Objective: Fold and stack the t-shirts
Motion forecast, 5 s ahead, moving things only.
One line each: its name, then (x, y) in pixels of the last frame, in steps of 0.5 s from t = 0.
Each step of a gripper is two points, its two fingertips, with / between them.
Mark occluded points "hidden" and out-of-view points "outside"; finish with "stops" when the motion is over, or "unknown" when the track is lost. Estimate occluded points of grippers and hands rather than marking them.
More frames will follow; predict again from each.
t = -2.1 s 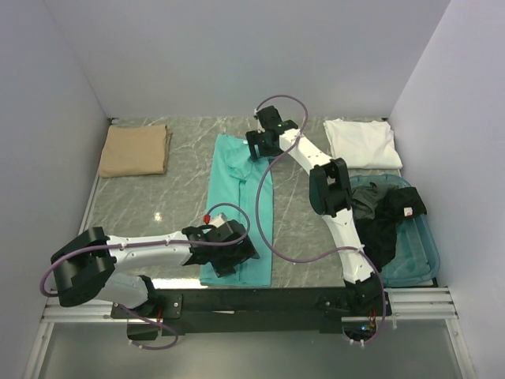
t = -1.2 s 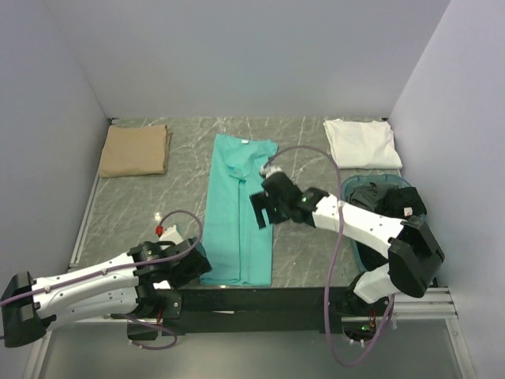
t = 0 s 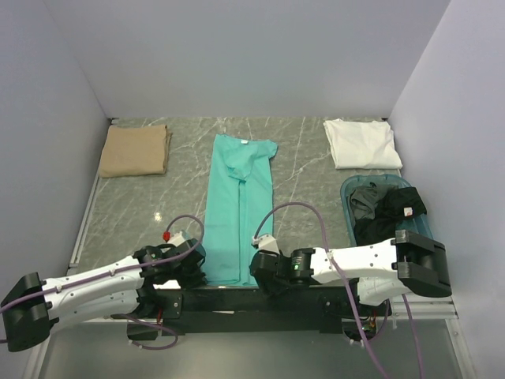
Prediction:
teal t-shirt: (240, 211) (240, 216) (241, 213) (242, 203) (243, 194) (242, 189) stops
robot's left gripper: (206, 281)/(206, 281) (205, 284)/(205, 284) (206, 277)/(206, 277) (216, 235)/(216, 235) (214, 203)/(214, 203) (214, 194)/(214, 194) (215, 192)/(215, 191) (204, 194)/(223, 179) (194, 221)/(214, 206) (198, 237)/(212, 226) (207, 231)/(208, 230)
robot's right gripper: (262, 291)/(277, 282) (266, 289)/(267, 289) (265, 284)/(265, 284) (267, 250)/(267, 250) (269, 218)/(269, 218) (271, 200)/(271, 200) (271, 196)/(271, 196) (261, 189)/(282, 189) (266, 224)/(286, 223) (267, 233)/(278, 233) (268, 233)/(271, 234)

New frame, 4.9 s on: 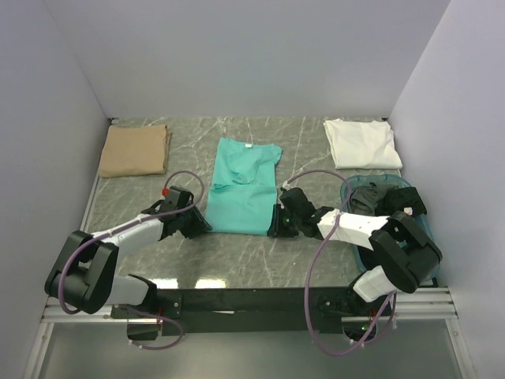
teal t-shirt: (242, 188) (243, 194) (246, 210) (247, 214) (248, 206) (247, 200) (248, 195) (251, 193) stops
robot's left gripper: (205, 232)/(211, 228) (208, 231)/(208, 231) (202, 246)/(202, 246) (198, 223)/(198, 223) (204, 193)/(204, 193) (212, 169)/(212, 169) (227, 158)/(227, 158) (233, 159)/(240, 156) (219, 167)/(241, 157) (226, 186)/(247, 177) (229, 206)/(250, 197)
robot's right gripper: (268, 234)/(273, 234) (269, 237)/(269, 237) (267, 261)/(267, 261) (266, 259)/(266, 259) (270, 236)/(270, 236) (276, 214)/(276, 214) (281, 201)/(281, 201) (288, 191)/(292, 193) (287, 182)/(302, 188) (263, 190)/(279, 195) (263, 182)/(280, 186)

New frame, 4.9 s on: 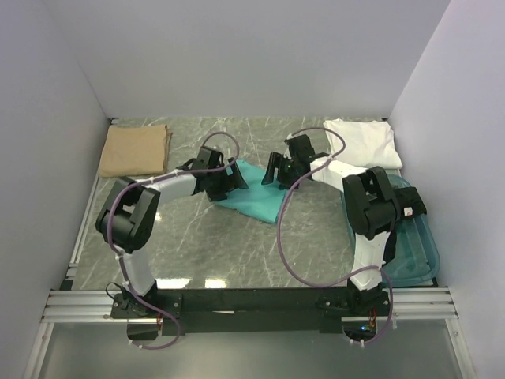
teal t-shirt: (252, 192) (253, 197) (253, 197) (253, 197) (253, 197) (253, 197) (258, 197) (244, 193) (209, 168) (171, 151) (154, 140)
robot's left gripper: (227, 198)/(247, 188) (223, 197)/(246, 188) (224, 188)/(245, 179) (222, 178)/(245, 171) (209, 184)/(233, 177) (216, 192)/(236, 188) (229, 192)/(240, 191) (222, 186)/(222, 186) (185, 156)/(186, 156) (155, 135)/(155, 135) (145, 124)/(146, 124)
robot's right gripper: (263, 183)/(279, 188) (267, 182)/(283, 185) (264, 214)/(278, 218) (268, 216)/(283, 221) (295, 199)/(315, 204) (317, 206)/(340, 215) stops

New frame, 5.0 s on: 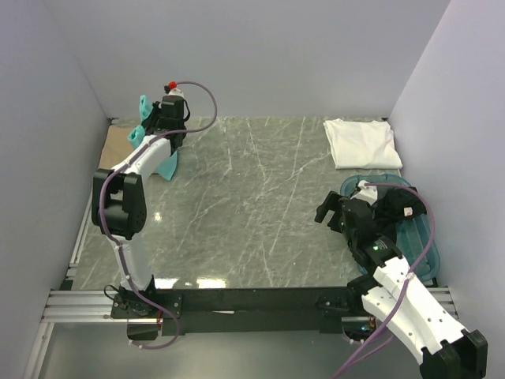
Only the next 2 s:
teal t-shirt: (154, 141) (147, 131) (141, 134) (133, 144) (133, 145)
robot's left gripper: (145, 124)/(146, 124) (138, 113)/(139, 114) (130, 116)/(130, 116) (105, 122)/(130, 125) (111, 113)/(139, 108)

